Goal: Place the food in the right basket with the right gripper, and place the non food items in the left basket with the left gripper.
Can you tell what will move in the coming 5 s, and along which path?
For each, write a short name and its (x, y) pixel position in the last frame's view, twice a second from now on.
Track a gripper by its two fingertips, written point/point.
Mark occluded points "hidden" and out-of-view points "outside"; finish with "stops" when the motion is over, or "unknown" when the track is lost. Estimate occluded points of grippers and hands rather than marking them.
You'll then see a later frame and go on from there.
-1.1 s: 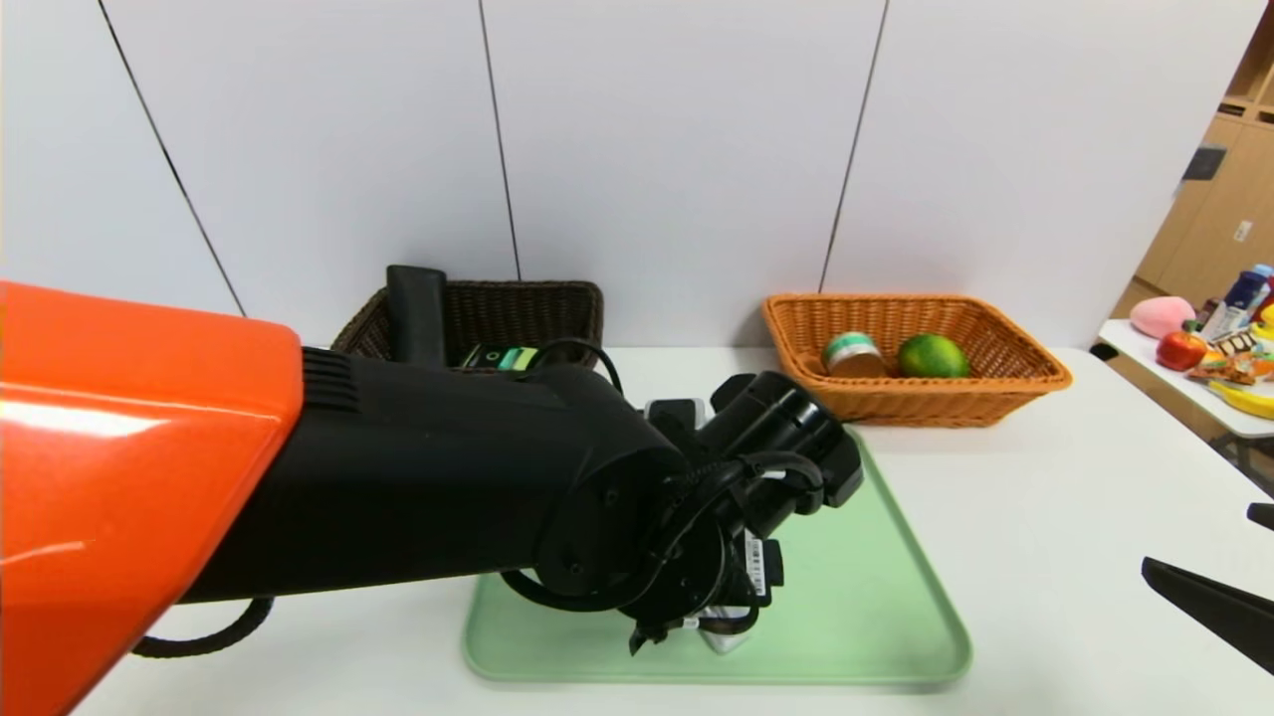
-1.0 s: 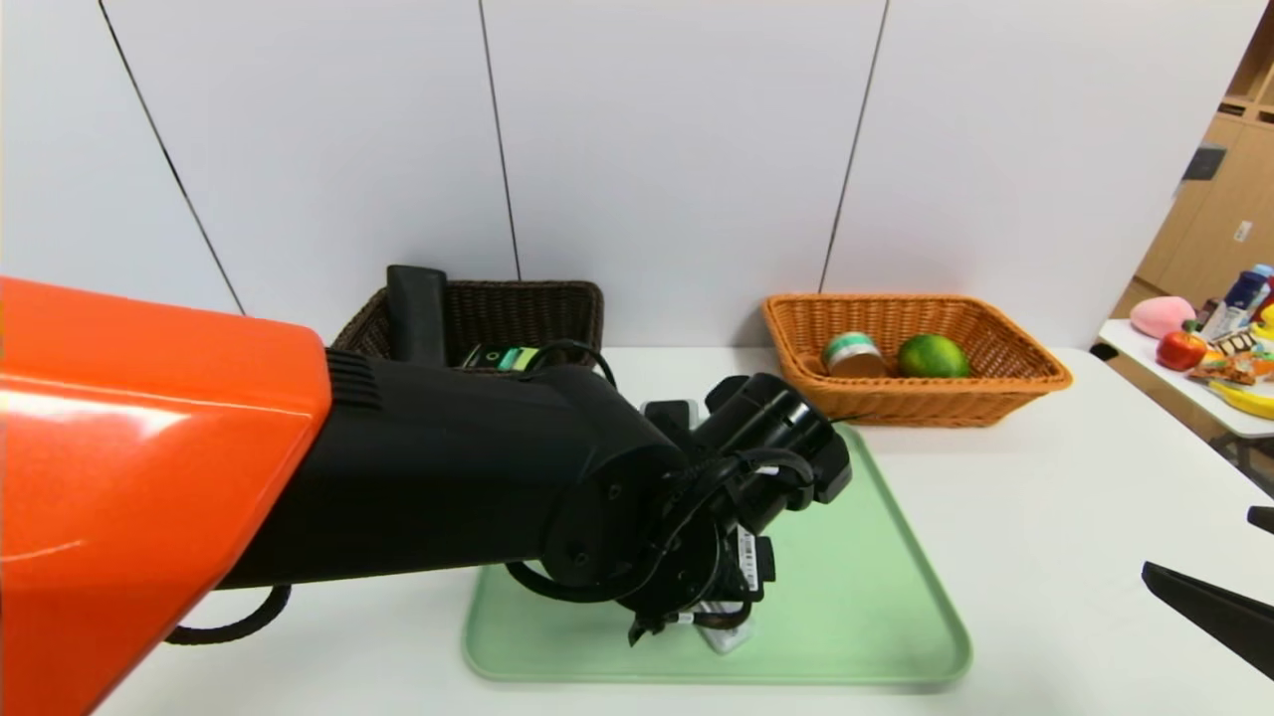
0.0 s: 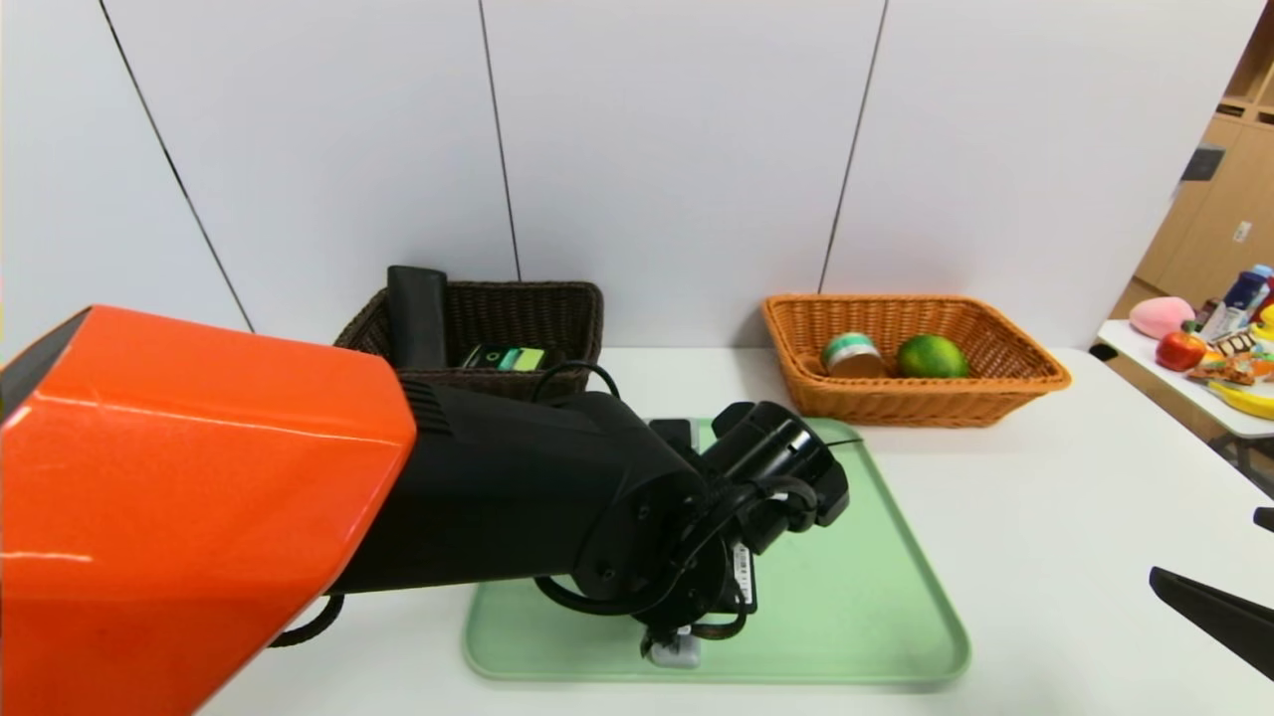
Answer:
small gray plastic case: (681, 611) (637, 514) (555, 385) (458, 270) (480, 302) (489, 340) (489, 349) stops
robot's left gripper: (661, 575)/(696, 576) (647, 538)/(680, 542) (536, 337)/(568, 339) (438, 257)/(467, 262) (468, 284)/(493, 289) (471, 298)/(507, 305) (449, 281)/(511, 292) (378, 211)/(463, 223) (234, 203)/(355, 217) (24, 274)/(187, 283) outside/(90, 414)
robot's right gripper: (1188, 578)/outside (1188, 590)/outside (1185, 566)/outside (1183, 529)/outside (1174, 437)/outside (1140, 413)/(1251, 376) (1137, 405)/(1249, 368) (1133, 382)/(1247, 344) (1169, 339)/outside (1216, 350)/outside (1264, 431)/outside

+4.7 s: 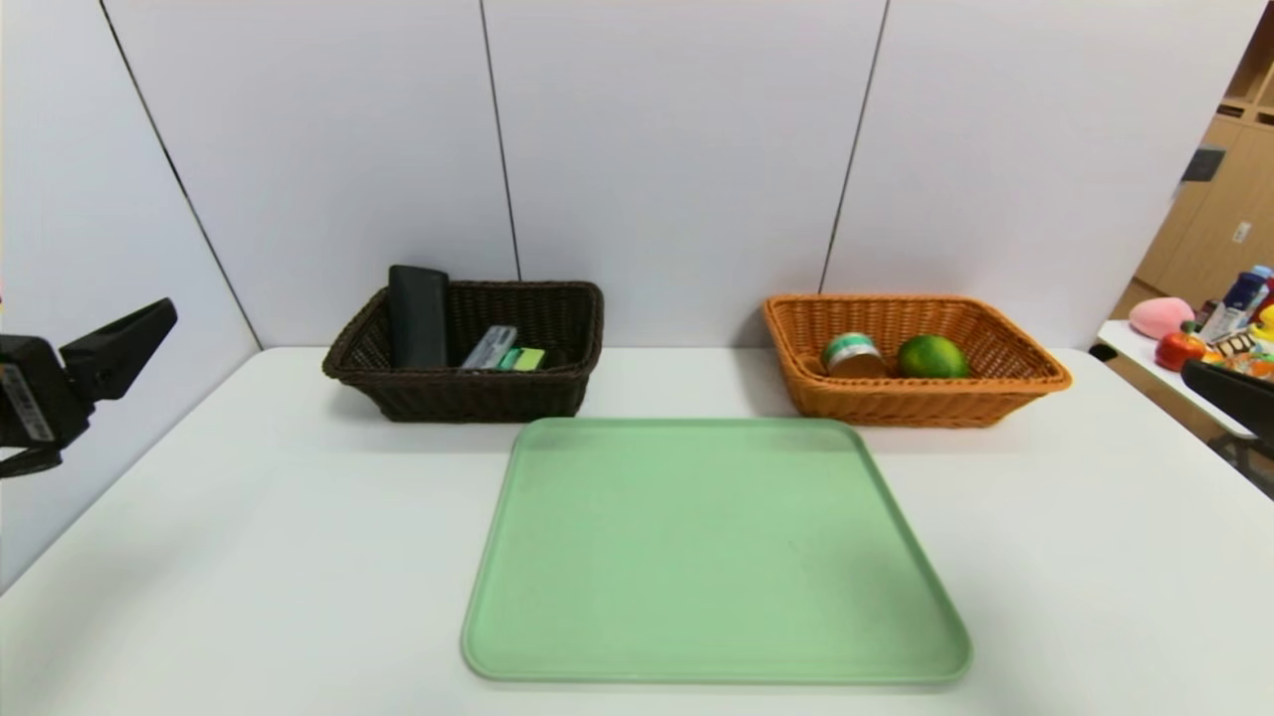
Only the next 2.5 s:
robot's left gripper: outside/(153, 312) outside/(60, 482) outside/(35, 706) outside outside outside
robot's right gripper: (1225, 363)/outside outside outside stops

